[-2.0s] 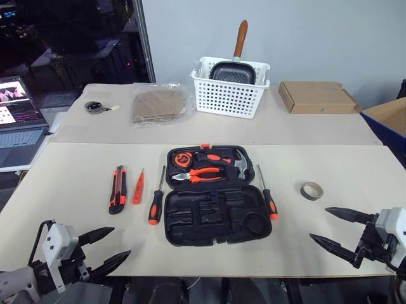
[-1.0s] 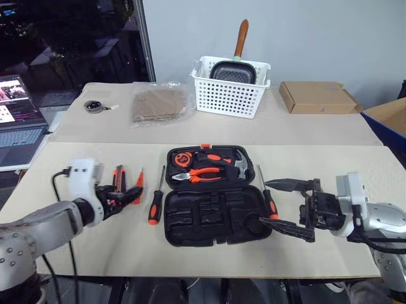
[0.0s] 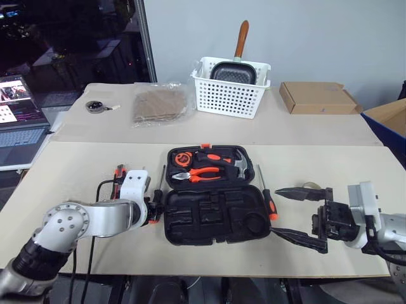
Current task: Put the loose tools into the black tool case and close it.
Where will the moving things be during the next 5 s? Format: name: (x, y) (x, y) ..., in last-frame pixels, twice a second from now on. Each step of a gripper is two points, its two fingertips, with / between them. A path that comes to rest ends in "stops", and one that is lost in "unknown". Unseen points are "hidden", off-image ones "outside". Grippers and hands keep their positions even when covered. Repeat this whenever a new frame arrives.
black tool case: (215, 196) (215, 196) (215, 196) (214, 195) (213, 194) (212, 193) (212, 193) (210, 193) (207, 192) stops
black and orange screwdriver: (157, 199) (147, 167) (196, 179) (197, 187) (196, 189) (196, 191) (197, 191) (196, 191) stops
left gripper: (152, 208)/(161, 206) (139, 177)/(150, 176) (185, 178)/(187, 189) (186, 183)/(187, 191) (189, 184)/(190, 190) (192, 184)/(192, 189) (192, 178)/(194, 189) (192, 187)/(193, 193) (193, 188)/(193, 192) (196, 180)/(195, 188) (197, 173)/(197, 175)
right gripper: (275, 192)/(270, 229) (275, 193)/(269, 228) (287, 198)/(277, 230) (286, 197)/(276, 229) (286, 196)/(274, 229) (285, 196)/(272, 228) (286, 196)/(273, 227) (287, 196)/(273, 227) (287, 196)/(272, 226) (284, 196)/(270, 227) (281, 194)/(267, 226)

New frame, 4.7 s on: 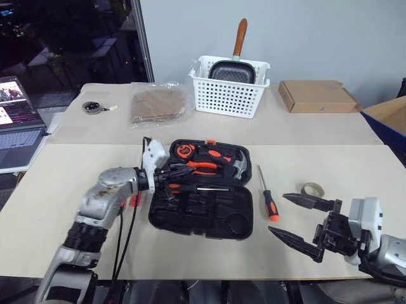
black and orange screwdriver: (268, 196) (270, 197) (270, 197) (269, 196) (274, 197) (265, 195) (226, 196) (215, 200) stops
left gripper: (195, 167)/(195, 170) (199, 178)/(199, 180) (201, 185)/(201, 188) (199, 181)/(199, 183) (191, 184)/(196, 205) (174, 193)/(183, 229) (138, 203)/(146, 238) (136, 205)/(144, 243) (139, 203)/(148, 242) (141, 201)/(151, 240) (143, 202)/(152, 241)
right gripper: (282, 195)/(268, 227) (280, 194)/(267, 226) (280, 192)/(266, 222) (281, 186)/(264, 212) (279, 189)/(268, 205) (266, 191)/(262, 200) (226, 193)/(225, 201) (215, 197)/(214, 204) (213, 195)/(212, 202) (211, 195)/(210, 202) (214, 192)/(214, 203)

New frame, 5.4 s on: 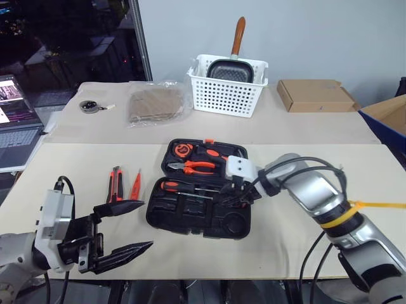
orange voltage tester pen: (136, 189) (136, 189) (136, 189) (136, 189) (136, 189) (138, 189) (139, 187) (163, 183) (181, 186) (182, 195) (182, 200)
left gripper: (145, 203)/(154, 242) (147, 203)/(155, 241) (134, 197)/(149, 227) (121, 188)/(139, 206) (119, 179)/(124, 180) (136, 184)/(148, 181) (135, 189)/(147, 187) (158, 182)/(161, 188) (173, 182)/(173, 192) (173, 190)/(172, 198) (179, 185)/(176, 199)
right gripper: (219, 190)/(219, 204) (216, 188)/(216, 191) (216, 188)/(216, 192) (220, 182)/(220, 192) (228, 171)/(227, 206) (232, 177)/(232, 212) (238, 181)/(235, 215) (246, 186)/(241, 219) (253, 190)/(245, 224) (255, 193)/(246, 227) (256, 195)/(247, 229)

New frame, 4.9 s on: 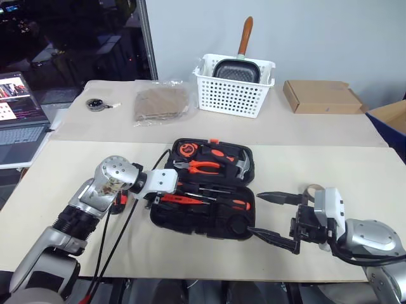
orange and black utility knife: (119, 190) (119, 190) (121, 190) (121, 190) (121, 190) (121, 189) (122, 189) (136, 193) (164, 198) (183, 205) (187, 212)
left gripper: (175, 191)/(171, 204) (189, 177)/(189, 189) (188, 191)/(188, 194) (179, 197)/(182, 204) (174, 193)/(183, 210) (169, 189)/(184, 215) (128, 187)/(133, 193) (134, 191)/(137, 196) (153, 195)/(152, 205) (169, 200)/(169, 212) (178, 194)/(180, 210)
right gripper: (256, 195)/(247, 229) (256, 195)/(247, 229) (257, 195)/(248, 229) (265, 194)/(255, 224) (284, 189)/(271, 214) (304, 185)/(287, 203) (264, 178)/(260, 211) (255, 182)/(253, 218) (260, 189)/(256, 224) (267, 199)/(263, 234) (272, 201)/(268, 237)

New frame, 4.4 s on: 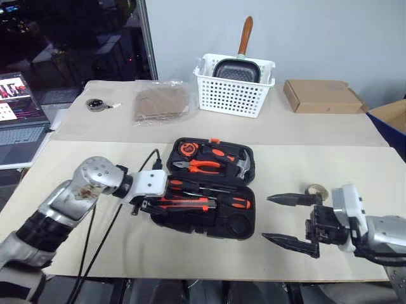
orange and black utility knife: (183, 204) (186, 211) (190, 217) (192, 219) (192, 218) (191, 218) (192, 219) (194, 220) (194, 220) stops
roll of tape: (317, 193) (317, 193) (317, 193) (315, 193) (313, 193) (313, 193) (318, 196) (322, 198) (308, 203) (278, 213) (251, 229)
left gripper: (167, 201)/(167, 213) (176, 195)/(177, 210) (185, 189)/(188, 208) (192, 202)/(192, 208) (193, 212)/(193, 216) (194, 208)/(197, 218) (196, 194)/(203, 215) (198, 180)/(209, 213) (191, 180)/(202, 217) (179, 185)/(188, 223) (169, 189)/(175, 230)
right gripper: (266, 198)/(261, 234) (271, 201)/(267, 237) (276, 203)/(273, 240) (279, 203)/(275, 239) (282, 201)/(275, 236) (293, 191)/(283, 215) (302, 192)/(294, 207) (312, 193)/(305, 199) (302, 205)/(296, 211) (275, 216)/(270, 223) (251, 233)/(246, 241)

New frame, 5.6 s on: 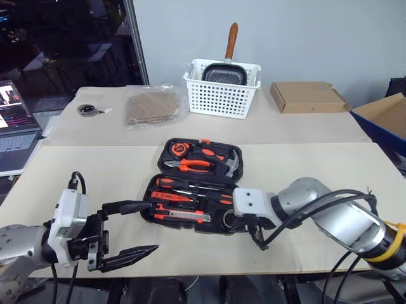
black tool case: (195, 186) (195, 187) (195, 187) (194, 187) (196, 187) (197, 186) (197, 186) (197, 180) (200, 165) (208, 190) (214, 203)
black and orange screwdriver: (187, 186) (187, 186) (186, 186) (186, 186) (187, 186) (189, 185) (189, 184) (188, 181) (190, 173) (196, 183) hidden
black and orange screwdriver: (208, 197) (208, 197) (208, 197) (207, 198) (209, 198) (211, 197) (211, 197) (209, 193) (211, 185) (216, 193) hidden
orange voltage tester pen: (173, 197) (173, 197) (172, 197) (171, 199) (172, 199) (174, 197) (175, 196) (174, 193) (176, 186) (183, 196) hidden
orange and black utility knife: (180, 215) (179, 215) (179, 216) (178, 217) (179, 217) (182, 215) (182, 214) (181, 211) (186, 203) (192, 212) hidden
roll of tape: (233, 219) (225, 215) (226, 221) (225, 223) (227, 225) (228, 223) (228, 222) (228, 217) (233, 207) (239, 214) hidden
left gripper: (152, 205)/(159, 246) (146, 205)/(153, 245) (147, 200)/(153, 236) (156, 169)/(157, 186) (165, 153)/(162, 158) (173, 150)/(170, 154) (173, 148)/(170, 153) (169, 142)/(167, 147) (159, 131)/(158, 136) (148, 166)/(151, 174) (125, 179)/(136, 198)
right gripper: (232, 222)/(228, 229) (225, 220)/(222, 228) (227, 216)/(224, 224) (225, 177)/(223, 184) (230, 154)/(230, 160) (238, 157)/(238, 162) (242, 159)/(242, 165) (245, 158)/(245, 163) (251, 150)/(249, 155) (263, 173)/(259, 180) (276, 186)/(266, 201)

